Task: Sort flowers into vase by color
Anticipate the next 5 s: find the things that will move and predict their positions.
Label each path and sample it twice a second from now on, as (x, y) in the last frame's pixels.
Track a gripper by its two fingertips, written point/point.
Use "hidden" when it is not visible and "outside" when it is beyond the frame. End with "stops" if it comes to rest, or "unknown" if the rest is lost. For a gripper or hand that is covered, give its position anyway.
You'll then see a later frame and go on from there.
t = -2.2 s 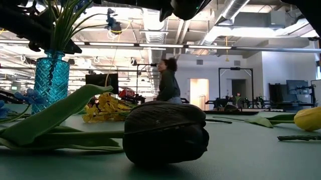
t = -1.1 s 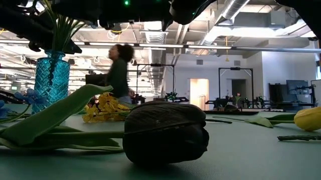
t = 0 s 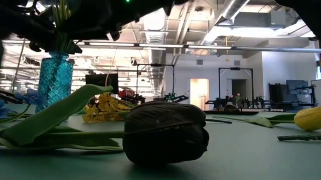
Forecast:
blue glass vase: (55, 89) (61, 87) (61, 87) (68, 88) (82, 95) (98, 107) stops
blue flower bunch: (62, 33) (76, 35) (78, 36) (97, 42) (125, 67) (151, 103) stops
dark tulip: (66, 19) (83, 21) (84, 21) (96, 27) (123, 60) (156, 108) stops
yellow flower bunch: (128, 111) (128, 111) (128, 111) (128, 111) (129, 112) (132, 114) (134, 113) stops
robot's left gripper: (76, 52)/(82, 52) (76, 52)/(82, 52) (76, 52)/(82, 52) (76, 52)/(82, 52) (77, 52)/(83, 52) (78, 52)/(84, 51) (104, 52)/(105, 47) (125, 54)/(126, 52) (118, 73)/(117, 67) (118, 74)/(118, 70) (116, 74)/(115, 69)
robot's right gripper: (61, 29)/(71, 37) (80, 34)/(88, 42) (81, 30)/(89, 40) (100, 12)/(105, 24) (99, 8)/(104, 21) (132, 30)/(135, 45) (186, 43)/(183, 51) (218, 36)/(213, 39) (217, 48)/(216, 51) (217, 48)/(215, 51) (215, 45)/(213, 48)

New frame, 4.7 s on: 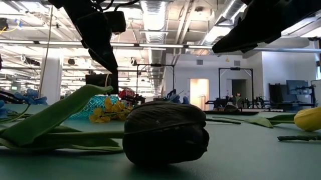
blue glass vase: (98, 108) (98, 108) (98, 108) (98, 108) (96, 105) (93, 102) (94, 75) (95, 43) (96, 10) (95, 1) (95, 1)
yellow flower bunch: (134, 112) (134, 112) (134, 112) (134, 112) (136, 112) (137, 112) (142, 112) (147, 111) (152, 111) stops
robot's left gripper: (116, 74)/(116, 70) (116, 74)/(115, 70) (107, 86)/(105, 84) (109, 99)/(109, 98) (104, 119)/(103, 124) (104, 116)/(103, 119) (121, 96)/(121, 96) (120, 69)/(120, 62) (121, 11)/outside outside outside
robot's right gripper: (214, 48)/(213, 51) (215, 45)/(213, 48) (216, 45)/(214, 48) (216, 44)/(214, 47) (218, 45)/(216, 48) (218, 45)/(216, 48) (219, 45)/(216, 48) (214, 45)/(212, 48) (208, 46)/(206, 49) stops

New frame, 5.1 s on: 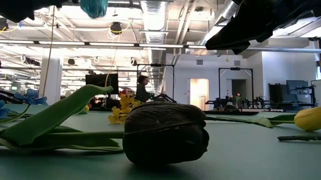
blue glass vase: (95, 1) (91, 8) (88, 12) (88, 14) (89, 16) (90, 18) (90, 16) stops
robot's left gripper: outside outside (108, 5)/outside (110, 10)/outside (113, 12)/outside (113, 12)/outside (113, 8)/outside stops
robot's right gripper: (208, 45)/(206, 47) (196, 33)/(195, 36) (157, 35)/(156, 38) (140, 29)/(140, 32) (139, 22)/(140, 32) (136, 14)/(138, 28) (124, 14)/(130, 27) (103, 16)/(112, 29) (101, 19)/(117, 39) (83, 4)/(100, 27) (78, 3)/(97, 24)

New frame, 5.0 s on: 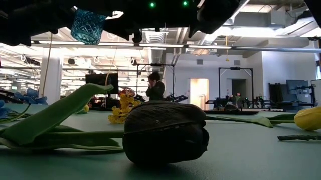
blue glass vase: (91, 15) (90, 14) (92, 15) (93, 16) (95, 24) (96, 41) (96, 38) (97, 47) (97, 61) (96, 75) (102, 85)
blue flower bunch: hidden hidden hidden hidden hidden (97, 4) (98, 3) (101, 8) (104, 21) (104, 36) (108, 45)
dark tulip: hidden hidden hidden hidden hidden hidden hidden (94, 5) (95, 14) (96, 27) (104, 37)
robot's left gripper: (113, 7)/outside (113, 7)/outside (115, 9)/outside (115, 8)/outside (117, 19)/(109, 4) (117, 28)/(109, 13) (117, 35)/(109, 22) (117, 43)/(111, 32) (112, 56)/(113, 51) (105, 73)/(109, 70) (111, 86)/(116, 84)
robot's right gripper: (78, 3)/(97, 24) (77, 0)/(95, 22) (81, 5)/(96, 25) (85, 7)/(97, 22) (85, 27)/(96, 38) (87, 42)/(98, 51) (87, 39)/(98, 48) (85, 43)/(102, 55) (126, 55)/(136, 59) (132, 51)/(143, 59) (131, 49)/(142, 57)

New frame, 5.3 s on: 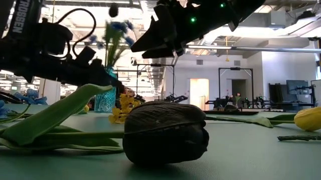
dark tulip: (109, 44) (111, 43) (113, 43) (113, 43) (113, 43) (115, 42) (115, 42) (117, 42) stops
robot's left gripper: (117, 88)/(122, 86) (124, 92)/(129, 90) (123, 94)/(129, 93) (122, 95)/(127, 95) (117, 97)/(121, 96) (109, 106)/(112, 103) (101, 120)/(103, 118) (98, 122)/(100, 118) (92, 102)/(91, 99) (82, 65)/(73, 49) (55, 56)/(36, 35)
robot's right gripper: (131, 50)/(142, 57) (131, 50)/(142, 58) (131, 50)/(142, 58) (131, 50)/(142, 58) (132, 52)/(142, 60) (132, 53)/(143, 60) (132, 53)/(142, 60) (132, 53)/(142, 60) (131, 51)/(141, 58) (126, 34)/(135, 46) (132, 18)/(136, 33)

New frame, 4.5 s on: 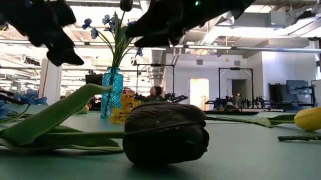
blue flower bunch: (13, 108) (13, 108) (13, 108) (13, 108) (13, 108) (12, 109) (11, 87) (15, 62) (15, 69) (23, 59) (31, 49)
yellow tulip: (82, 109) (82, 109) (82, 109) (82, 109) (82, 109) (82, 109) (87, 110) (90, 111) stops
robot's left gripper: (82, 65)/(73, 49) (55, 56)/(36, 35) (6, 92)/(5, 86) outside outside outside (7, 101)/(7, 101) outside outside (45, 49)/(45, 49) (42, 38)/(42, 38)
robot's right gripper: (126, 34)/(135, 46) (132, 18)/(136, 33) (133, 15)/(136, 31) (138, 25)/(139, 38) (140, 34)/(139, 40) (139, 35)/(139, 42) (146, 15)/(142, 32) outside/(151, 15) outside (126, 7)/outside (106, 55)/(104, 24)

